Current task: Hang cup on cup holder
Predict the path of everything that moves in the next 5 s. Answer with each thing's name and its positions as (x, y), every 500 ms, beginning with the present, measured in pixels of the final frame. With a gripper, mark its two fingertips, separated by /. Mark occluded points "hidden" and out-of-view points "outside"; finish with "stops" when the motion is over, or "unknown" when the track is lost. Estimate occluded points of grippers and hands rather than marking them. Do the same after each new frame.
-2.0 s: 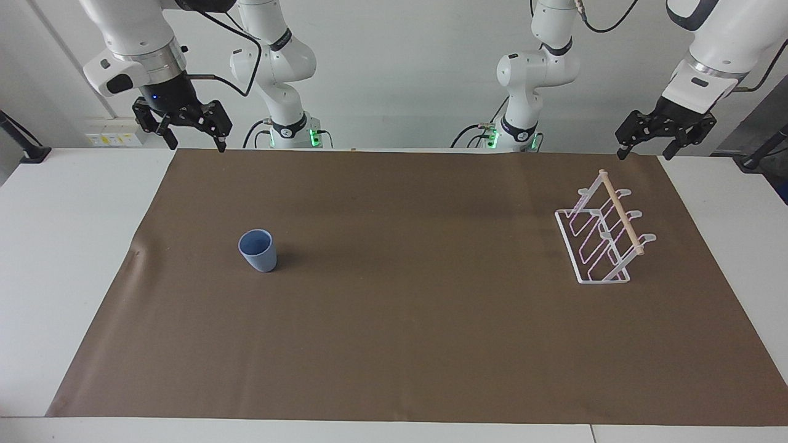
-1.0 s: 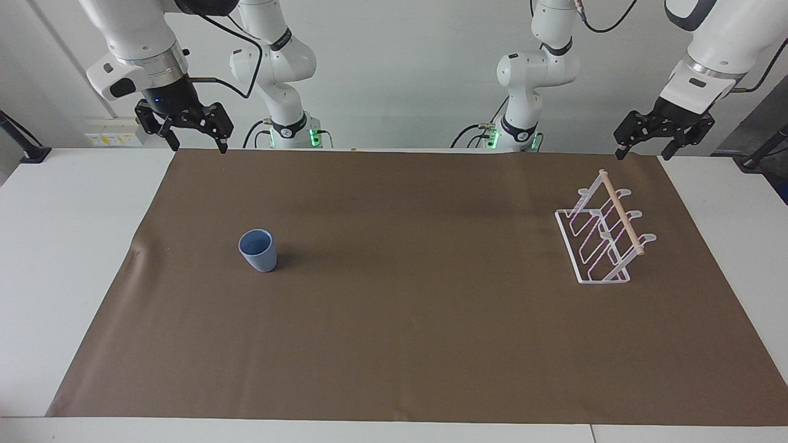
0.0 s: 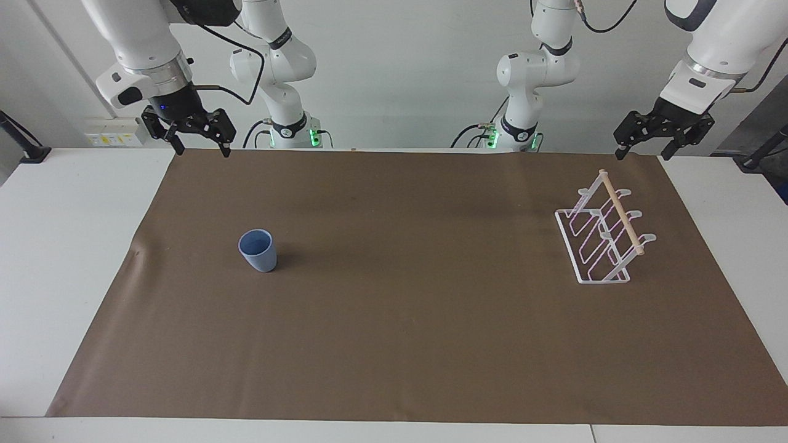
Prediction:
robot's right gripper: (183, 152)/(226, 154) (185, 165)/(228, 166) (184, 177)/(227, 178) (185, 177)/(228, 177) (185, 177)/(228, 177) (188, 179)/(231, 179) (188, 182)/(231, 182) (196, 215)/(238, 215) (205, 244)/(246, 241) (210, 249)/(247, 241) (224, 250)/(246, 245)

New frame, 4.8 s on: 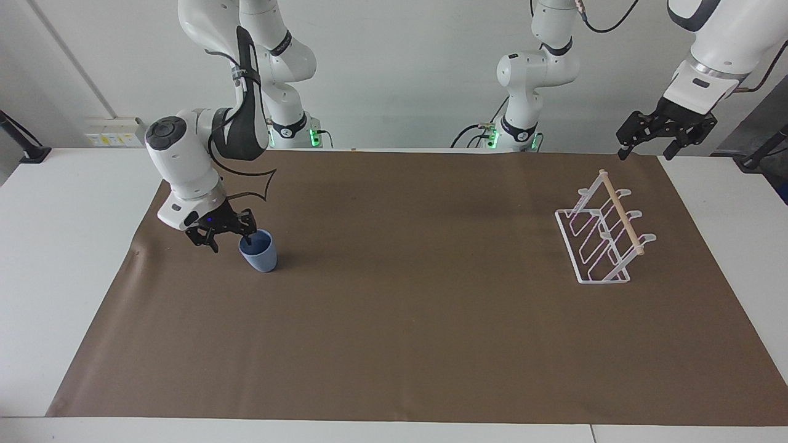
blue plastic cup: (257, 250) (255, 247) (263, 244) (280, 240) (281, 237) (311, 217) (373, 174) (408, 140) (442, 126) (453, 136) (461, 144)
robot's left gripper: (624, 156)/(667, 156) (624, 156)/(667, 156) (624, 156)/(667, 156) (624, 156)/(667, 156) (620, 156)/(664, 156) (616, 163)/(660, 162) (587, 168)/(625, 163) (554, 162)/(595, 165) (538, 152)/(579, 173) (506, 139)/(534, 170) (489, 132)/(509, 163)
robot's right gripper: (217, 250)/(250, 243) (235, 248)/(239, 247) (243, 241)/(245, 241) (259, 236)/(261, 235) (260, 233)/(262, 233) (286, 216)/(288, 215) (348, 176)/(350, 175) (381, 146)/(381, 145) (414, 134)/(415, 133) (421, 145)/(421, 143) (437, 153)/(437, 151)

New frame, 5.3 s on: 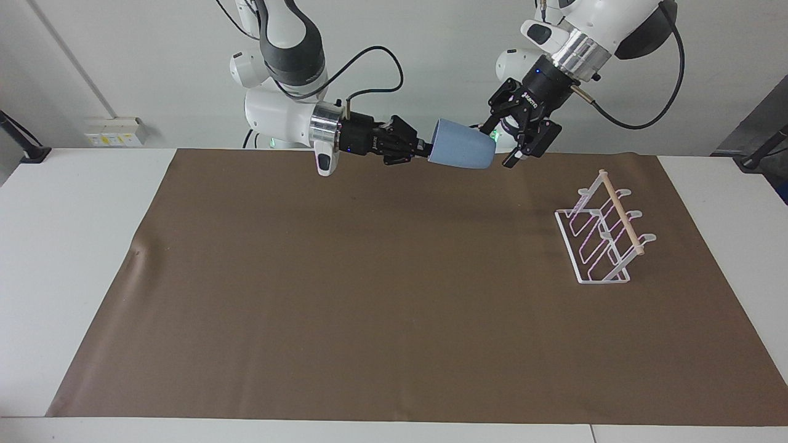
blue plastic cup: (462, 145) (459, 147) (455, 150) (452, 150) (451, 153) (450, 158) (476, 173) (531, 188) (580, 201) (604, 213) (620, 223)
robot's left gripper: (486, 134)/(507, 164) (458, 144)/(475, 174) (445, 147)/(460, 175) (443, 148)/(459, 176) (442, 150)/(458, 177) (441, 153)/(457, 179) (464, 170)/(483, 195) (528, 187)/(552, 208) (576, 192)/(599, 212) (608, 205)/(625, 227) (624, 213)/(637, 237)
robot's right gripper: (437, 153)/(437, 151) (435, 154)/(435, 153) (432, 158)/(432, 156) (429, 159)/(430, 158) (430, 160)/(431, 155) (425, 164)/(432, 144) (375, 193)/(393, 173) (299, 218)/(332, 208) (249, 200)/(290, 198) (201, 158)/(244, 160) (177, 157)/(221, 159)

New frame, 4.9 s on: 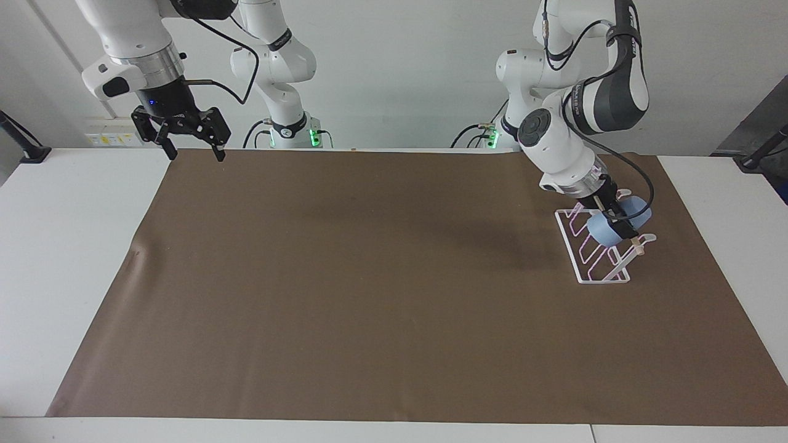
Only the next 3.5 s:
blue plastic cup: (619, 221) (625, 228) (612, 235) (590, 249) stops
robot's left gripper: (622, 212)/(636, 235) (630, 218)/(641, 241) (624, 217)/(637, 244) (625, 211)/(641, 238) (604, 202)/(635, 225) (573, 199)/(614, 212) (571, 179)/(613, 184) (597, 166)/(641, 169)

